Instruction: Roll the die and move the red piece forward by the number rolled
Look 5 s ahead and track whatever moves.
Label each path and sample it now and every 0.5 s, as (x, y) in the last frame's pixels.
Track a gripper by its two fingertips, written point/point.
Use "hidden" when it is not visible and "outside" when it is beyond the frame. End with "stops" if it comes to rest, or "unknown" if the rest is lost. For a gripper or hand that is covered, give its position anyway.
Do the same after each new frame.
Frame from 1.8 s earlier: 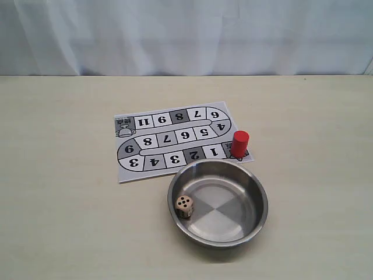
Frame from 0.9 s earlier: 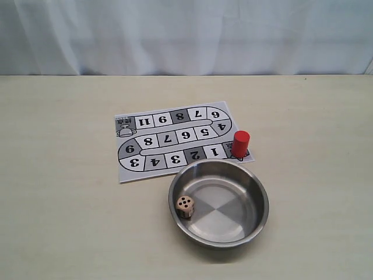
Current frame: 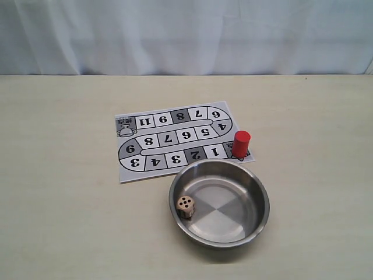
wooden die: (186, 207) (186, 207) (186, 207) (186, 207) (186, 207) (186, 207) (186, 207) (186, 207) (195, 191) (204, 174) hidden
robot's right gripper: outside (282, 134)/(301, 124) (205, 201)/(216, 172) (193, 211)/(206, 184) (189, 214)/(202, 187) (188, 218)/(201, 192) (182, 214)/(195, 188) (185, 223)/(196, 197) (187, 220)/(194, 203) (202, 200)/(210, 183) (252, 147)/(265, 136)

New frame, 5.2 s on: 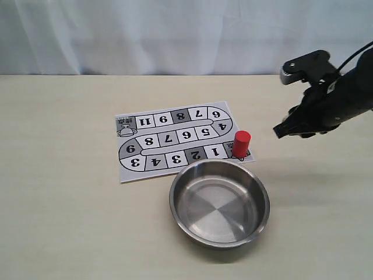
robot's right gripper: (287, 130)/(303, 123) (348, 132)/(366, 129) (356, 137)/outside (308, 121)/(345, 128) (319, 125)/(355, 127) (342, 125)/(344, 125) (308, 138)/(310, 137) (292, 168)/(294, 167) (289, 180)/(291, 179) (289, 184)/(290, 184) (291, 185)/(293, 184)

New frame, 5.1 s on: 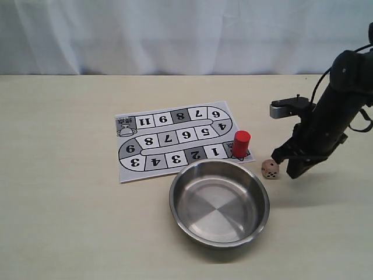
red cylindrical game piece: (241, 144) (241, 144) (241, 144) (241, 144) (238, 145) (237, 141) (228, 140) (222, 139) (218, 140) (218, 143) (219, 145)
robot's right gripper: (292, 177)/(294, 177) (245, 126)/(269, 121) (225, 135)/(248, 126) (226, 146)/(246, 138) (229, 149)/(242, 144) (229, 143)/(242, 138) (220, 141)/(233, 137) (206, 143)/(220, 137) (209, 143)/(223, 136) (209, 151)/(223, 144) (206, 150)/(226, 141)

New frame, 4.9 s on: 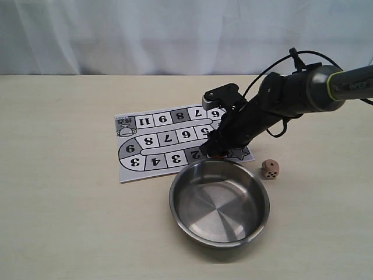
robot's right gripper: (208, 152)/(225, 143) (204, 136)/(228, 126) (227, 100)/(229, 100) (280, 105)/(282, 105) (318, 121)/(320, 121) (342, 116)/(345, 116) outside outside outside outside outside

